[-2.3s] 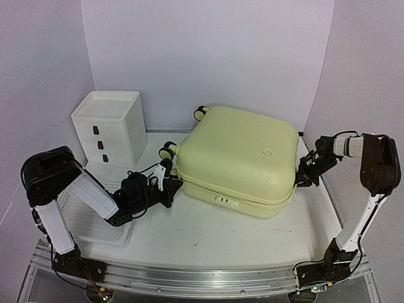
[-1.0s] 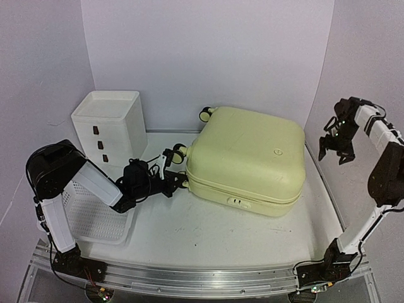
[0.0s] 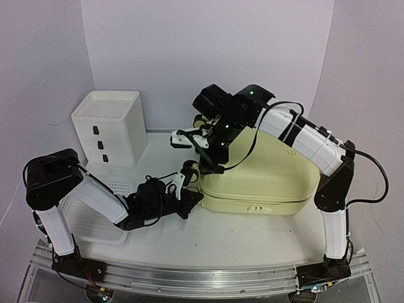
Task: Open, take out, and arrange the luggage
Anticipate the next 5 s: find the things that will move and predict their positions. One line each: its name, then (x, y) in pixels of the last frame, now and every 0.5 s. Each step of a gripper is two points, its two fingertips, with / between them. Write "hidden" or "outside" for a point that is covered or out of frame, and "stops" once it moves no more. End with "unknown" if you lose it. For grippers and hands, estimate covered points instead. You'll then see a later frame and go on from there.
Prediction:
pale yellow suitcase: (258, 163) (260, 164) (260, 164) (260, 164) (260, 164) (261, 165) (265, 168) (270, 174) (275, 176) (279, 177) (281, 178)
robot's left gripper: (202, 196)/(202, 196) (206, 201)/(206, 201) (203, 199)/(203, 199) (200, 197)/(200, 197) (197, 193)/(197, 193) (197, 181)/(198, 181) (203, 168)/(203, 168) (201, 161)/(201, 161) (206, 156)/(206, 156) (214, 152)/(214, 151) (194, 145)/(199, 142)
robot's right gripper: (202, 173)/(204, 146) (201, 186)/(198, 159) (198, 182)/(198, 166) (196, 181)/(197, 170) (196, 181)/(197, 170) (200, 183)/(199, 172) (218, 197)/(215, 185) (245, 213)/(238, 201) (261, 220)/(253, 208) (271, 222)/(262, 209) (270, 221)/(262, 208)

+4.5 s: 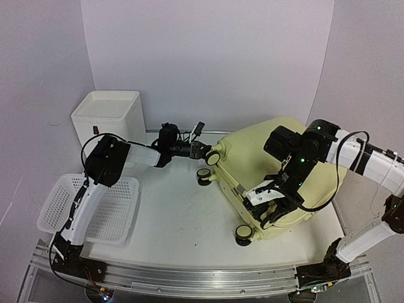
pale yellow suitcase: (279, 177) (281, 178) (289, 178) (291, 178) (290, 177) (291, 177) (291, 177) (291, 178) (292, 179) (292, 178) (294, 175)
robot's left gripper: (214, 151)/(214, 151) (194, 142)/(198, 140) (195, 142)/(199, 144) (199, 197)/(205, 215) (224, 190)/(229, 212) (230, 187)/(235, 207) (211, 179)/(220, 200) (229, 184)/(232, 202) (232, 188)/(234, 199) (230, 187)/(234, 195) (239, 154)/(245, 163)
robot's right gripper: (271, 222)/(262, 209) (269, 221)/(262, 207) (244, 200)/(243, 187) (228, 193)/(229, 182) (227, 193)/(229, 182) (231, 194)/(233, 183) (228, 191)/(230, 180) (229, 190)/(230, 179) (228, 193)/(231, 177) (270, 165)/(291, 155) (304, 216)/(321, 204)

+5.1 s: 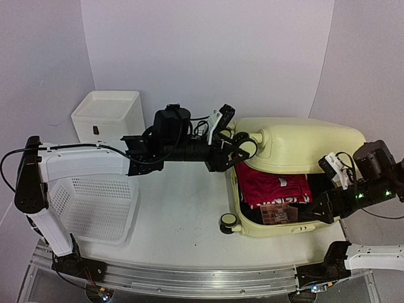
pale yellow suitcase: (294, 174) (293, 169) (290, 162) (288, 159) (286, 157) (285, 155) (281, 150) (280, 148) (283, 142) (287, 136) (287, 136)
magenta folded shirt: (271, 180) (268, 178) (268, 179) (268, 179) (268, 179) (268, 179) (268, 179) (268, 179) (270, 173) (273, 166) (273, 165)
robot's left gripper: (239, 145)/(247, 153) (240, 130)/(249, 138) (238, 116)/(248, 123) (236, 111)/(247, 118) (236, 111)/(247, 117) (225, 105)/(238, 112) (186, 153)/(206, 153) (222, 185)/(240, 181) (235, 183)/(241, 181) (235, 162)/(239, 160) (220, 160)/(238, 157)
robot's right gripper: (305, 213)/(323, 205) (294, 202)/(319, 208) (278, 159)/(293, 171) (289, 117)/(300, 141) (288, 105)/(293, 122) (283, 99)/(283, 101) (262, 77)/(262, 79) (256, 68)/(257, 69) (253, 62)/(254, 64) (258, 55)/(259, 57) (253, 56)/(254, 58)

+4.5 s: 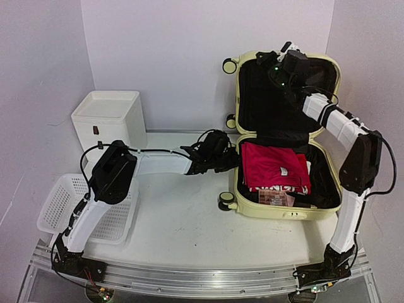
robot's left gripper: (235, 161)/(239, 160) (218, 160)/(237, 158) (219, 162)/(239, 163) (218, 159)/(239, 161) (230, 160)/(247, 162) (232, 163)/(241, 163) (232, 164)/(241, 165) (225, 171)/(243, 172) (199, 162)/(221, 167) (130, 176)/(149, 179) (112, 182)/(135, 183)
robot's right gripper: (258, 55)/(259, 56) (253, 57)/(254, 58) (256, 59)/(256, 60) (256, 59)/(256, 60) (256, 60)/(257, 61) (250, 71)/(259, 78) (259, 80)/(278, 88) (305, 168)/(330, 168) (324, 191)/(349, 196) (328, 197)/(345, 210) (333, 203)/(337, 206)

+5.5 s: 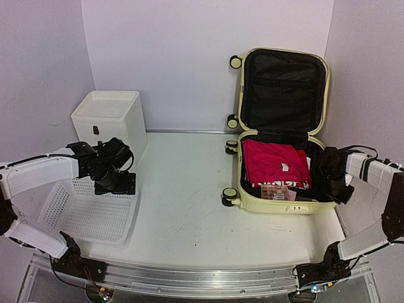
white perforated basket: (91, 209) (91, 209) (112, 203) (164, 184) (183, 172) (185, 169) stops
robot's left gripper: (109, 189)/(133, 189) (118, 194)/(140, 194) (154, 197)/(172, 192) (201, 163)/(215, 155) (222, 158)/(233, 152) (222, 156)/(235, 151) (180, 133)/(197, 134) (167, 154)/(186, 157) (166, 154)/(185, 158) (162, 155)/(181, 159) (158, 155)/(177, 159)
robot's right gripper: (338, 200)/(339, 201) (322, 182)/(342, 189) (312, 182)/(334, 192) (315, 183)/(335, 194) (316, 182)/(336, 193) (308, 183)/(328, 193) (280, 168)/(299, 170) (249, 163)/(258, 162) (244, 168)/(256, 165) (248, 168)/(258, 164) (252, 167)/(253, 167)

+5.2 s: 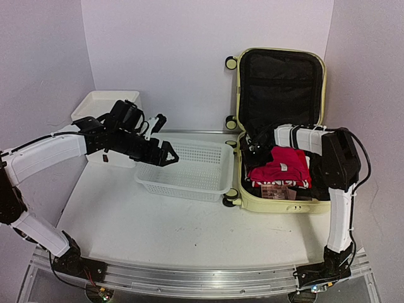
magenta folded shirt: (272, 162) (272, 161) (272, 159) (272, 159) (271, 159) (268, 159) (265, 161) (261, 162) (246, 160) (231, 159) (212, 161)
robot's left gripper: (158, 157)/(178, 160) (173, 170)/(190, 168) (207, 167)/(221, 155) (244, 168)/(256, 153) (249, 161)/(261, 146) (249, 159)/(260, 142) (249, 156)/(257, 144) (248, 156)/(251, 153) (242, 156)/(243, 155) (215, 148)/(217, 147) (196, 145)/(197, 144)
robot's right gripper: (252, 166)/(253, 166) (254, 163)/(255, 163) (258, 154)/(258, 154) (258, 156)/(258, 157) (258, 147)/(259, 148) (258, 153)/(258, 154) (253, 156)/(253, 157) (248, 162)/(251, 163) (263, 147)/(277, 153) (270, 156)/(285, 160) (276, 160)/(292, 164)

